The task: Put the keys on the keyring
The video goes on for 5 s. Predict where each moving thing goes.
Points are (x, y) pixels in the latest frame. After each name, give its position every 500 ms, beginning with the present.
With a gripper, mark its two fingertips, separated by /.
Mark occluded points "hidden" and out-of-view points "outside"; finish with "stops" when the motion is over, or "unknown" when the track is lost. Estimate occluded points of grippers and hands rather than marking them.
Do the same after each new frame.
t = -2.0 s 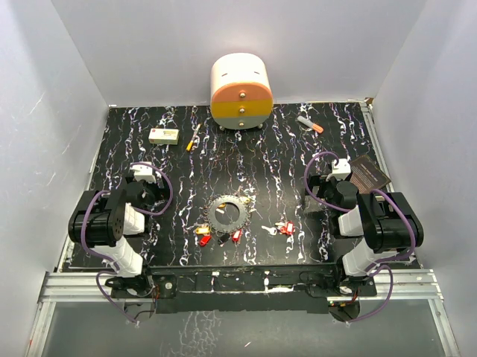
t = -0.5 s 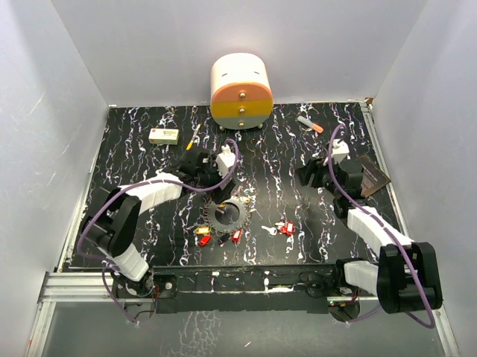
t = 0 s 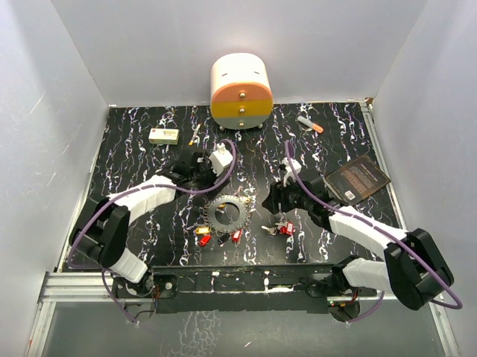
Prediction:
robot's left gripper: (208, 173)/(221, 190) (201, 168)/(211, 191) (201, 172)/(211, 194) (200, 174)/(213, 194) (199, 175)/(212, 195) (194, 177)/(207, 197) (189, 175)/(204, 195) (188, 178)/(203, 197) stops
robot's right gripper: (263, 203)/(274, 198) (257, 204)/(267, 199) (249, 211)/(257, 205) (246, 210)/(253, 204) (246, 213)/(253, 208) (246, 213)/(252, 208) (247, 215)/(253, 209) (245, 209)/(252, 204) (246, 209)/(253, 205) (243, 205)/(249, 205) (250, 207)/(255, 209)

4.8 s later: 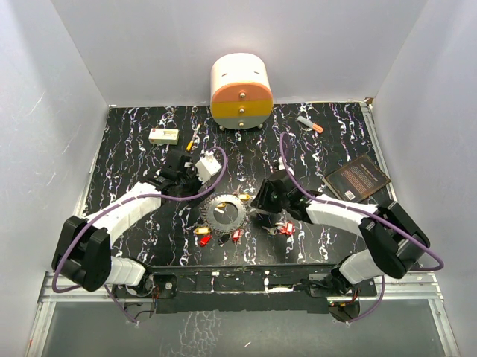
large metal keyring with tagged keys: (225, 214) (225, 214) (225, 214) (225, 214) (225, 214) (225, 213) (224, 214) (233, 214) (246, 212) (251, 206) (247, 191)
robot's left gripper: (188, 179)/(202, 198) (188, 179)/(202, 198) (188, 180)/(202, 199) (188, 180)/(202, 199) (188, 180)/(202, 200) (188, 180)/(202, 200) (188, 180)/(202, 200) (193, 166)/(207, 187) (217, 162)/(231, 185) (222, 159)/(237, 183) (228, 150)/(241, 174)
robot's right gripper: (252, 204)/(258, 206) (246, 207)/(250, 210) (244, 210)/(249, 213) (244, 208)/(248, 212) (248, 206)/(252, 209) (243, 206)/(246, 208) (245, 209)/(246, 210) (248, 206)/(249, 207) (253, 193)/(254, 194) (257, 192)/(257, 193) (251, 167)/(251, 168)

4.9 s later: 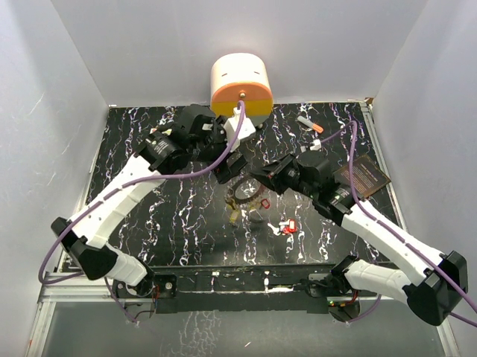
large metal keyring with tagged keys: (247, 193) (248, 181) (245, 179) (245, 182) (245, 186) (246, 187) (245, 186) (247, 189) (249, 196) (242, 199) (236, 200)
robot's left gripper: (227, 148)/(240, 173) (230, 164)/(240, 184) (235, 183)/(241, 202) (233, 182)/(241, 203) (235, 171)/(245, 194) (243, 186)/(245, 200) (237, 190)/(241, 213) (234, 181)/(242, 205) (235, 176)/(243, 201) (238, 179)/(244, 204) (238, 179)/(243, 205)
robot's right gripper: (251, 171)/(252, 173) (251, 165)/(251, 166) (251, 165)/(252, 166) (248, 167)/(249, 168) (248, 168)/(249, 170) (248, 170)/(249, 171) (247, 170)/(248, 172) (248, 171)/(248, 172) (247, 174)/(247, 175) (239, 179)/(240, 181) (235, 182)/(236, 183)

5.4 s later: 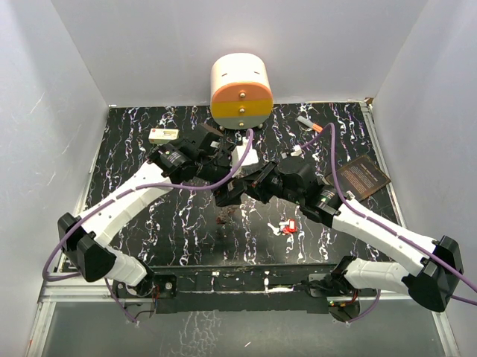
robot's left gripper: (236, 178)/(241, 203) (227, 166)/(234, 195) (227, 169)/(234, 192) (226, 168)/(234, 196) (229, 172)/(233, 201) (232, 168)/(237, 196) (235, 171)/(238, 188) (234, 174)/(237, 189) (235, 175)/(238, 185) stops

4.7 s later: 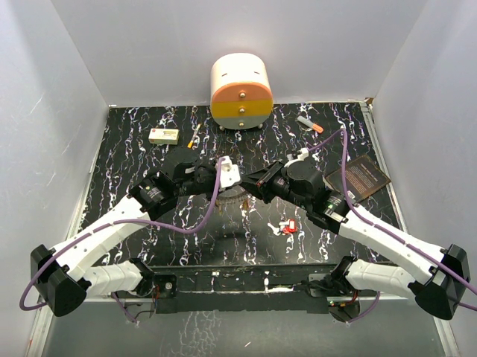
large metal keyring with tagged keys: (232, 194) (235, 198) (235, 196) (235, 195) (235, 196) (233, 204) (225, 210) (221, 212) (212, 208) (208, 203) (208, 202)
robot's left gripper: (236, 178)/(237, 183) (237, 177)/(238, 184) (237, 180)/(238, 183) (239, 180)/(239, 183) (237, 180)/(238, 182) (235, 190)/(235, 192) (227, 197)/(227, 199) (223, 198)/(224, 200) (213, 202)/(212, 204) (210, 199)/(209, 201) (210, 198)/(210, 200)
robot's right gripper: (236, 179)/(237, 180) (236, 179)/(237, 181) (237, 179)/(237, 180) (238, 178)/(238, 180) (238, 177)/(239, 181) (248, 167)/(251, 177) (272, 173)/(279, 175) (290, 172)/(304, 174) (283, 191)/(295, 193) stops

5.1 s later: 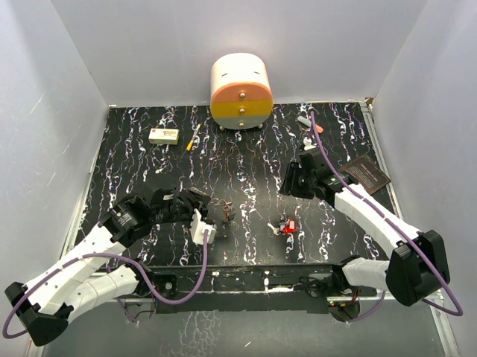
large metal keyring with tagged keys: (208, 202) (216, 206) (224, 208) (230, 207) (233, 209) (235, 216) (236, 217) (236, 215) (243, 221) (245, 224) (243, 225)
robot's left gripper: (210, 198)/(210, 200) (212, 199)/(211, 201) (220, 199)/(220, 201) (224, 195)/(224, 197) (229, 195)/(229, 197) (236, 200)/(236, 202) (238, 202)/(238, 204) (238, 201)/(238, 202) (232, 179)/(236, 200) (241, 193)/(241, 214) (242, 199)/(241, 214)
robot's right gripper: (281, 191)/(292, 193) (272, 185)/(282, 186) (255, 181)/(259, 180) (247, 183)/(250, 181) (252, 203)/(256, 190) (242, 214)/(246, 196) (239, 211)/(242, 201) (239, 209)/(241, 203) (240, 211)/(242, 205) (239, 214)/(241, 208) (237, 214)/(239, 208)

